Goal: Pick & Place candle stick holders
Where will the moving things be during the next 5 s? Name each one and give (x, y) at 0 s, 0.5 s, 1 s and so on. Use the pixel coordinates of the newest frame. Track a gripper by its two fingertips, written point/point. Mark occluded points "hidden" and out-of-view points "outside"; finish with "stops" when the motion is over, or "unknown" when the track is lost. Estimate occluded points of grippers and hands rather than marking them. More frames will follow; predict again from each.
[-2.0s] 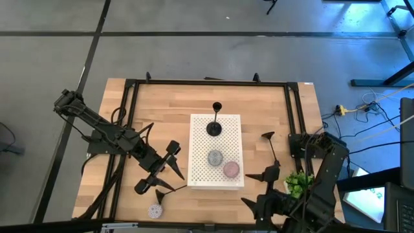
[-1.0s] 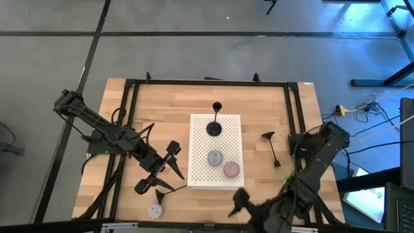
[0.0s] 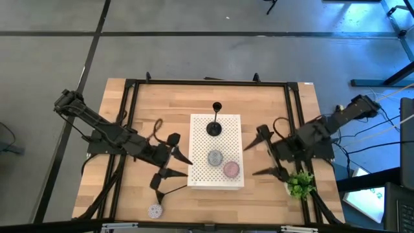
black candlestick holder: (171, 192) (171, 192) (171, 192) (171, 192) (171, 190) (170, 179) (168, 163) (163, 140) (167, 132) (182, 150) (191, 164)
robot's left gripper: (192, 165)/(188, 176) (184, 174)/(185, 182) (172, 185)/(174, 193) (170, 184)/(172, 192) (169, 186)/(170, 193) (167, 187)/(167, 188) (162, 170)/(162, 170) (157, 144)/(157, 144) (168, 134)/(168, 134) (184, 151)/(184, 151) (200, 169)/(200, 169)
robot's right gripper: (253, 175)/(243, 151) (255, 176)/(243, 155) (265, 171)/(252, 149) stops

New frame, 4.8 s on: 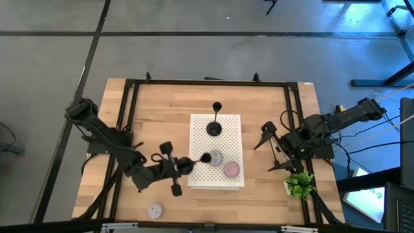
black candlestick holder: (192, 163) (188, 166) (192, 169) (195, 169) stops
robot's left gripper: (195, 162)/(195, 163) (196, 171)/(196, 171) (197, 172)/(197, 173) (202, 171)/(202, 171) (201, 172)/(201, 172) (202, 171)/(202, 171) (203, 171)/(203, 171) (203, 171)/(203, 172) (203, 168)/(203, 172) (204, 164)/(203, 172) (202, 164)/(201, 177)

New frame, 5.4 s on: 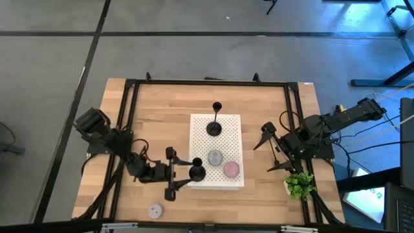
robot's left gripper: (193, 165)/(193, 179) (182, 172)/(182, 187) (180, 158)/(185, 171) (167, 165)/(171, 178) (156, 177)/(157, 191) (156, 200)/(153, 217) (168, 200)/(165, 215) (165, 199)/(164, 213) (160, 205)/(161, 217) (156, 221)/(156, 232) (152, 222)/outside
robot's right gripper: (267, 171)/(254, 150) (267, 171)/(254, 150) (266, 172)/(253, 151) (266, 172)/(252, 152) (260, 175)/(247, 155) stops

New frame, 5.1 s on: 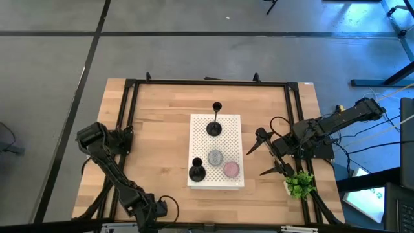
lavender round candle tin: hidden (158, 196) (160, 191) (162, 186) stops
robot's left gripper: (153, 220)/(154, 231) (156, 210)/(157, 218) (159, 198)/(160, 207) (159, 192)/(160, 200) (161, 183)/(162, 192) (159, 174)/(162, 186) (158, 173)/(161, 189) (160, 175)/(163, 191) stops

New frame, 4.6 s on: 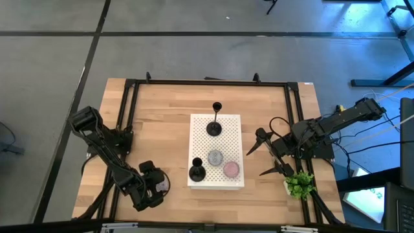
lavender round candle tin: (162, 185) (162, 185) (162, 185) (162, 185) (162, 184) (162, 179) (162, 169) (164, 154) (168, 142) (174, 134) (182, 127)
robot's left gripper: (162, 175)/(166, 191) (161, 176)/(165, 191) (161, 176)/(165, 191) (161, 177)/(164, 188) (162, 177)/(166, 189) (162, 174)/(165, 186) (163, 162)/(166, 175) (165, 147)/(168, 159) (168, 135)/(171, 147) (175, 129)/(177, 141) (185, 121)/(186, 134)
robot's right gripper: (259, 175)/(247, 156) (259, 175)/(247, 156) (259, 175)/(247, 156) (259, 175)/(247, 156) (259, 175)/(247, 156) (259, 175)/(247, 155) (261, 170)/(249, 149) (261, 169)/(249, 148) (258, 166)/(248, 145) stops

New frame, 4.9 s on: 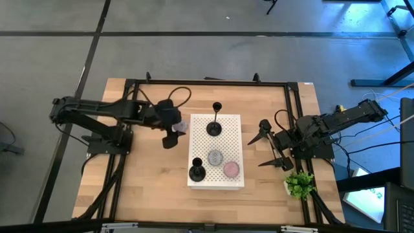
lavender round candle tin: (180, 127) (191, 127) (194, 127) (196, 129) stops
robot's left gripper: (183, 120)/(185, 133) (193, 121)/(194, 134) (196, 121)/(196, 134) (197, 123)/(198, 135) (198, 124)/(198, 136) (198, 124)/(199, 137) (198, 123)/(199, 137) (196, 123)/(197, 137) (191, 121)/(192, 137) (197, 126)/(200, 145) (189, 130)/(193, 150)
robot's right gripper: (258, 166)/(248, 145) (259, 166)/(248, 145) (259, 166)/(248, 145) (258, 166)/(248, 145) (258, 166)/(248, 145) (258, 166)/(248, 145) (259, 166)/(248, 145) (258, 166)/(248, 145) (258, 165)/(248, 145) (253, 157)/(245, 138) (255, 156)/(243, 139)

